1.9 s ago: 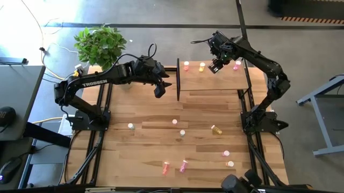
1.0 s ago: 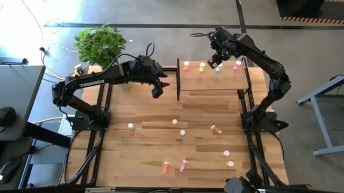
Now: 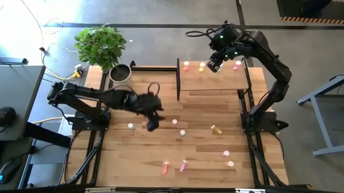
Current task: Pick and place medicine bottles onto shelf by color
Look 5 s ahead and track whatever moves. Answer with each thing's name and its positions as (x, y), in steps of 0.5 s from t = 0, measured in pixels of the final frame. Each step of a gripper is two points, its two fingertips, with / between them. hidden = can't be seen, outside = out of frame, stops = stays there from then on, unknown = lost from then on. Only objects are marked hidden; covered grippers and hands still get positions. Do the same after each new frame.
red bottle with white cap: (175, 123) (175, 123) (175, 123) (175, 123) (175, 123) (175, 123) (174, 122) (174, 120) (174, 116) (170, 110) (167, 104)
robot's left gripper: (164, 111)/(165, 118) (165, 121)/(167, 128) (162, 120)/(165, 127) (168, 121)/(170, 127) (172, 121)/(175, 127) (173, 118)/(175, 124) (174, 119)/(175, 124) (174, 120)/(175, 123) (175, 118)/(176, 121) (171, 108)/(172, 111) (165, 100)/(166, 103)
robot's right gripper: (210, 60)/(214, 56) (213, 58)/(216, 54) (212, 58)/(216, 53) (212, 57)/(216, 53) (212, 57)/(216, 53) (212, 57)/(216, 53) (212, 57)/(216, 53) (212, 57)/(216, 53) (209, 62)/(212, 58) (205, 67)/(209, 61) (195, 75)/(197, 68)

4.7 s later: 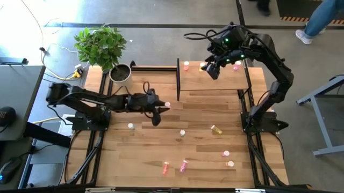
red bottle with white cap: (168, 107) (166, 102) (165, 97) (165, 95) (164, 95) (165, 95) (165, 95) (165, 95) (165, 94) (171, 88) (188, 71)
robot's left gripper: (169, 105)/(169, 108) (165, 99)/(165, 103) (166, 96)/(166, 99) (166, 94)/(166, 98) (166, 94)/(166, 98) (166, 95)/(167, 98) (167, 94)/(168, 97) (167, 94)/(168, 97) (167, 94)/(168, 98) (166, 91)/(168, 98) (166, 88)/(168, 95)
robot's right gripper: (201, 69)/(205, 63) (190, 80)/(192, 72) (176, 86)/(176, 77) (169, 93)/(168, 85) (165, 96)/(164, 88) (165, 98)/(164, 90) (166, 97)/(166, 91) (166, 96)/(166, 92) (166, 96)/(166, 93) (168, 93)/(168, 89) (185, 71)/(186, 67)

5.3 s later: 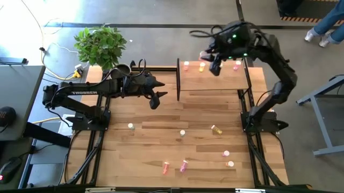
red bottle with white cap: (203, 57) (202, 65) (193, 72) (190, 74) (189, 75) (188, 77) stops
robot's left gripper: (165, 85)/(167, 92) (164, 82)/(167, 89) (162, 78)/(166, 85) (162, 76)/(165, 82) stops
robot's right gripper: (201, 58)/(203, 54) (199, 66)/(201, 63) (190, 73)/(191, 70) (187, 76)/(187, 73) (187, 72)/(188, 69) (186, 77)/(187, 74) (186, 78)/(187, 75) (186, 78)/(187, 75) (186, 79)/(186, 75) (186, 79)/(186, 75) (185, 78)/(186, 72)

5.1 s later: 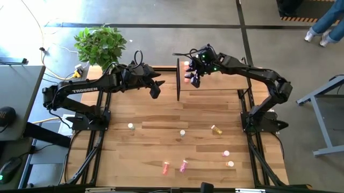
robot's left gripper: (161, 75)/(165, 81) (161, 75)/(165, 81) (161, 76)/(165, 82) (162, 82)/(165, 89) (163, 84)/(166, 91) (164, 87)/(166, 93) (164, 90)/(167, 97) stops
robot's right gripper: (185, 77)/(186, 72) (189, 77)/(190, 72) (194, 87)/(196, 83) (199, 107)/(201, 102) (208, 130)/(211, 125) (228, 144)/(230, 138) (239, 152)/(241, 145) (239, 159)/(241, 153) (237, 163)/(238, 156) (234, 166)/(235, 160) (231, 167)/(232, 161)

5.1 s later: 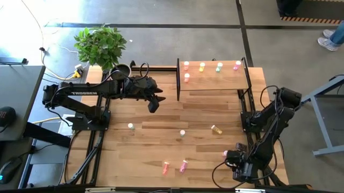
yellow bottle with white cap: (230, 164) hidden hidden hidden hidden (208, 161) (195, 140) (194, 120) (202, 102) (209, 84) (210, 74)
robot's right gripper: (231, 168)/(231, 161) (229, 168)/(230, 161) (230, 167)/(230, 162) (230, 167)/(231, 163) (225, 172)/(226, 168) (208, 165)/(209, 162) (193, 140)/(194, 137) (193, 119)/(195, 115) (205, 92)/(207, 89) (220, 79)/(223, 76) (210, 72)/(212, 70)

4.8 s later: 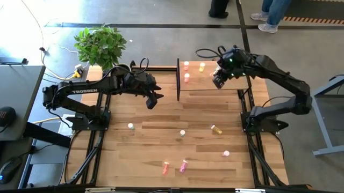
yellow bottle with white cap: (214, 73) (205, 74) (204, 76) (203, 77) hidden hidden hidden hidden hidden hidden hidden
robot's right gripper: (214, 75)/(217, 73) (206, 75)/(208, 72) (203, 78)/(205, 75) (202, 79)/(204, 76) (203, 79)/(204, 76) (203, 79)/(204, 76) (203, 80)/(205, 76) (203, 79)/(205, 76) (203, 79)/(205, 75) (202, 77)/(204, 73) (201, 76)/(203, 73)

